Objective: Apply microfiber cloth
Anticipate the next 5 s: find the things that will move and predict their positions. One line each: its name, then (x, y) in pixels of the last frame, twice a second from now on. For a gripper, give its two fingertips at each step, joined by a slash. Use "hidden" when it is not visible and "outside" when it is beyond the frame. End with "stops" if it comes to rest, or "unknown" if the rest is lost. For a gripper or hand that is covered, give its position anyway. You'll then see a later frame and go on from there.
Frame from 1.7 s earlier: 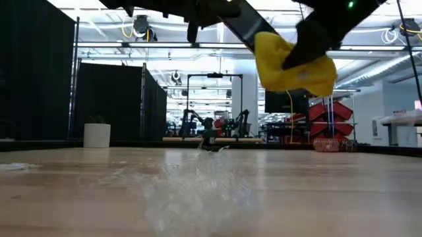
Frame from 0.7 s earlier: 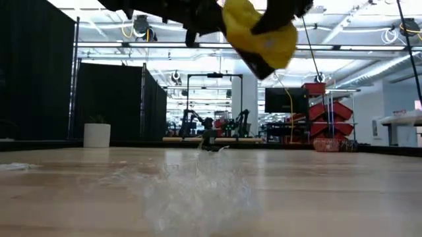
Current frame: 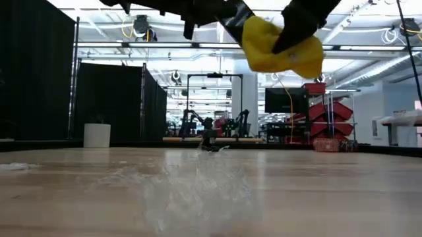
phone with pink case: (251, 29) (250, 23) (247, 17) (241, 14) (237, 15) (237, 18) (237, 16) (236, 3) hidden (229, 0) (237, 7)
yellow microfiber cloth: (282, 47) (267, 33) (277, 40) (275, 29) (263, 41) (246, 28) (256, 57) (255, 45) (297, 99) (305, 98) (265, 43)
left gripper: (237, 9)/(233, 14) (236, 3)/(231, 7) (233, 0)/(230, 2) (229, 0)/(227, 0) (229, 0)/(227, 1) (231, 0)/(229, 2) (232, 0)/(229, 1) outside outside outside (234, 0)/(231, 0)
right gripper: (272, 52)/(278, 49) (262, 32)/(268, 32) (269, 33)/(275, 35) (267, 18)/(272, 20) (256, 34)/(261, 34) (238, 23)/(243, 22) (247, 52)/(252, 50) (248, 37)/(253, 35) (287, 91)/(293, 88) (294, 84)/(300, 82) (257, 33)/(262, 31)

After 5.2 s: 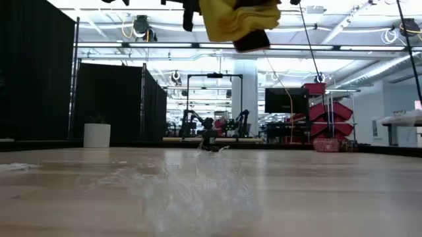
phone with pink case: (243, 12) (244, 13) (240, 20) (242, 16) (241, 18) (243, 13) (243, 16) (240, 21) (240, 19) (241, 7) (248, 0)
yellow microfiber cloth: (239, 11) (280, 7) (263, 4) (243, 10) hidden (285, 13) (343, 99) (336, 145) stops
left gripper: (234, 0)/(231, 0) (236, 0)/(233, 0) (235, 1)/(232, 4) (235, 0)/(232, 2) (236, 0)/(232, 5) (235, 0)/(233, 0) (237, 0)/(234, 0) (241, 3)/(238, 4) (247, 6)/(243, 8) (247, 2)/(243, 3) (247, 0)/(243, 0)
right gripper: (233, 7)/(239, 5) (272, 8)/(278, 6) outside (235, 7)/(241, 5) outside (282, 8)/(288, 6) (329, 88)/(334, 86) (304, 68)/(303, 71) (264, 5)/(268, 37) (263, 2)/(263, 28) (263, 1)/(261, 21)

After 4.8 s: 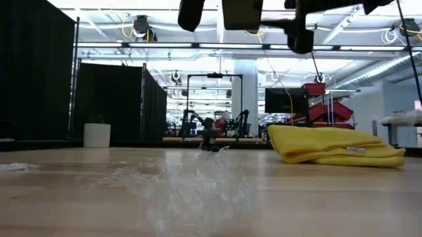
phone with pink case: (242, 0) (256, 1) (270, 2) (279, 2) (279, 7) (267, 10) (255, 11) (249, 19) (251, 32) (269, 59) (296, 51)
left gripper: (247, 0)/(243, 0) outside outside (241, 10)/(231, 0) (247, 6)/(239, 0) (255, 2)/(251, 1) (257, 0)/(255, 1) (256, 0)/(254, 1) (262, 1)/(259, 6) (286, 15)/(282, 23) (314, 3)/(306, 10)
right gripper: (262, 0)/(260, 23) (264, 1)/(264, 17) (266, 3)/(267, 10) (270, 1)/(272, 6) (269, 4)/(271, 8) (258, 5)/(260, 10) (247, 5)/(250, 9) outside outside outside outside

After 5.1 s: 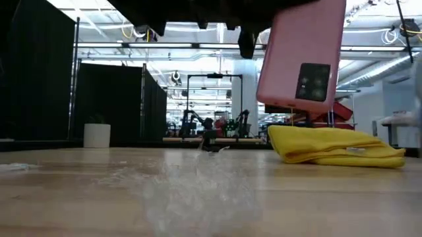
phone with pink case: (303, 49) (300, 56) (271, 43) (234, 14) (228, 12) (230, 13) (234, 11) (258, 5) (294, 1) (320, 0) (320, 0)
glass cleaner spray bottle: (421, 86) (402, 79) (391, 76) (388, 75) (386, 75) (386, 75) (384, 75) (381, 73) (378, 71) (376, 73) (375, 77)
left gripper: (321, 0)/(313, 6) (321, 3)/(313, 12) (291, 3)/(285, 8) outside outside outside outside outside outside outside outside

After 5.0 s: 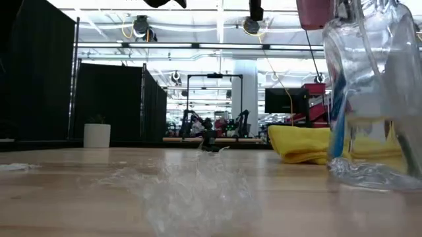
phone with pink case: (320, 0) (318, 0) (300, 1) (287, 5) (264, 30) (223, 69) (219, 79) (209, 73) (195, 54) (184, 41) (190, 62)
yellow microfiber cloth: (334, 147) (334, 147) (334, 147) (334, 147) (334, 147) (335, 147) (341, 148) stops
glass cleaner spray bottle: (374, 78) (392, 65) (409, 69) (416, 74) (407, 76) (400, 76) (397, 76) (361, 76) (303, 76) (253, 76) (247, 76)
left gripper: outside outside outside outside outside (244, 35)/(238, 39) (240, 45)/(234, 49) (230, 39)/(224, 43) (216, 21)/(210, 26) (204, 9)/(199, 13) (212, 32)/(207, 36)
right gripper: outside outside outside outside outside (338, 124)/(322, 120) (363, 121)/(351, 117) (352, 118)/(345, 120) (317, 116)/(314, 128) (297, 111)/(299, 125) (338, 121)/(342, 117)

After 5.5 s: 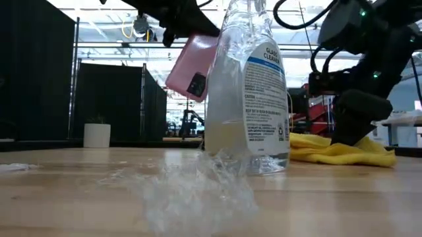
phone with pink case: (198, 65) (236, 10) (252, 0) (256, 0) (259, 0) (259, 0) (259, 0) (260, 0) (263, 0) (266, 0) (267, 0)
yellow microfiber cloth: (336, 150) (308, 58) (280, 0) (272, 0) (266, 2) (268, 12) (271, 21) hidden hidden hidden hidden
left gripper: (220, 33)/(214, 38) (236, 0)/(231, 0) outside outside outside outside outside outside outside outside outside
right gripper: (334, 151)/(338, 149) (313, 49)/(318, 47) outside outside outside outside (271, 17)/(276, 15) outside outside outside outside

